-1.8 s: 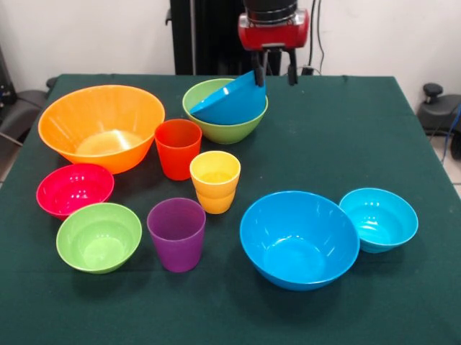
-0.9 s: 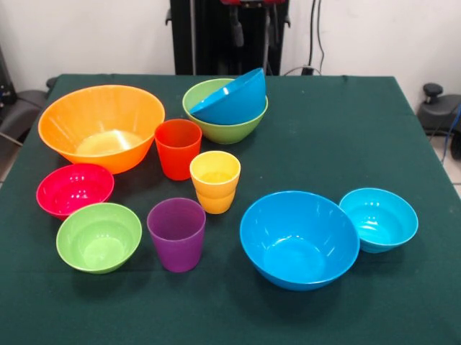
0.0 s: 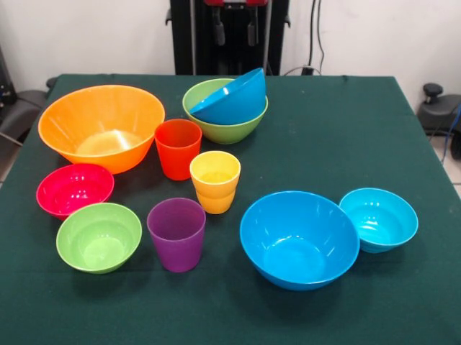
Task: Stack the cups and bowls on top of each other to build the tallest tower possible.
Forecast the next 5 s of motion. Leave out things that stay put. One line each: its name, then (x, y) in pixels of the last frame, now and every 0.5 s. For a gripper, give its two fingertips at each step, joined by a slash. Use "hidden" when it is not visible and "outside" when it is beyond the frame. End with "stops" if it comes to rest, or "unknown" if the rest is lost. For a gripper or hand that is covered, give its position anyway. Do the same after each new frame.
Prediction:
blue bowl: (232, 100) (232, 100) (232, 100) (232, 100) (231, 100) (228, 101) (227, 101) (227, 101) (226, 96) (230, 90) (229, 90)
large green bowl: (225, 111) (225, 111) (225, 111) (225, 111) (225, 111) (225, 111) (225, 111) (225, 111) (226, 107) (230, 102) (229, 102)
gripper: (253, 45)/(229, 45) (250, 48)/(226, 48) (252, 54)/(230, 55) (255, 67)/(234, 67) (255, 71)/(234, 71) (256, 78)/(235, 78) (258, 83)/(237, 84) (258, 84)/(237, 84) (261, 92)/(240, 93) (262, 104)/(241, 105) (262, 104)/(241, 105)

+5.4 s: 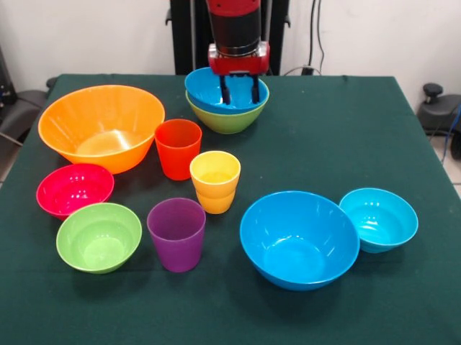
gripper: (256, 103)/(235, 104) (251, 101)/(229, 102) (250, 101)/(227, 102) (252, 101)/(230, 102) (251, 98)/(228, 99) (247, 90)/(223, 90) (258, 88)/(234, 88) (269, 95)/(246, 96) (271, 100)/(248, 100) (275, 100)/(251, 100) (286, 103)/(262, 104)

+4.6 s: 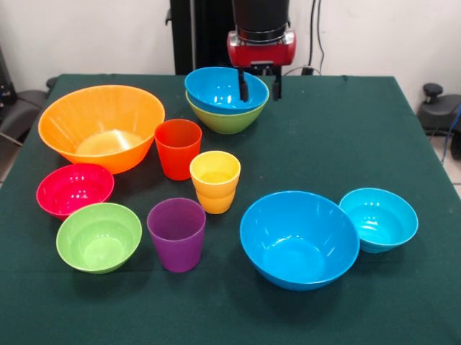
blue bowl: (300, 240) (300, 240) (300, 240) (300, 240) (300, 240) (300, 240) (300, 240) (299, 241) (296, 241) (286, 236) (285, 233)
gripper: (277, 100)/(253, 101) (292, 105)/(268, 106) (307, 115)/(282, 117) (306, 121)/(281, 122) (315, 125)/(288, 125) (330, 158)/(302, 159) (341, 196)/(312, 195) (348, 220)/(318, 219) (352, 228)/(322, 227) (343, 232)/(341, 232) (343, 234)/(342, 234)

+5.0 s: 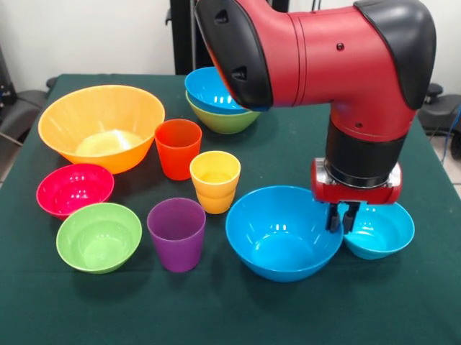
blue bowl: (285, 233) (291, 232) (301, 224) (311, 190) (314, 146) (297, 106) (267, 76) (236, 52) (233, 46) (237, 49) (240, 54)
gripper: (343, 234)/(342, 234) (350, 231)/(350, 231) (362, 213)/(362, 213) (373, 176)/(373, 176) (379, 127)/(379, 127) (357, 87)/(357, 87) (320, 53)/(320, 53) (285, 36)/(285, 36) (280, 32)/(280, 32) (284, 35)/(284, 35) (287, 40)/(287, 40)

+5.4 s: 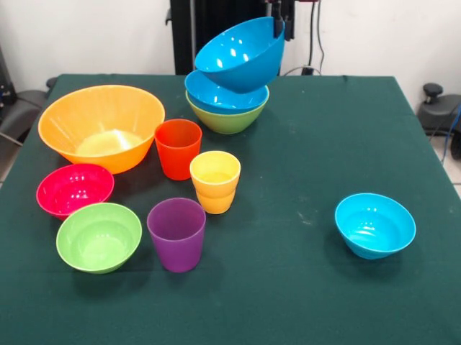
blue bowl: (241, 55) (238, 59) (227, 64) (213, 66) (217, 68) (227, 75) (228, 88) stops
gripper: (287, 40)/(287, 40) (285, 43)/(285, 43) (267, 54)/(267, 54) (253, 56)/(253, 56) (259, 56)/(259, 56) (272, 56)/(268, 55) (278, 54)/(255, 52) (279, 56)/(256, 53) (291, 73)/(267, 71) (299, 106)/(274, 105) (299, 109)/(274, 108)

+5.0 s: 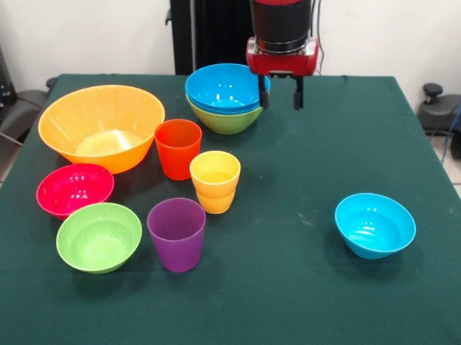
gripper: (299, 109)/(274, 108) (298, 95)/(272, 94) (285, 85)/(259, 84) (271, 86)/(244, 84) (255, 87)/(229, 85) (238, 88)/(213, 86) (238, 94)/(213, 92) (238, 99)/(214, 98) (223, 108)/(199, 107) (224, 109)/(200, 109) (217, 97)/(192, 97)

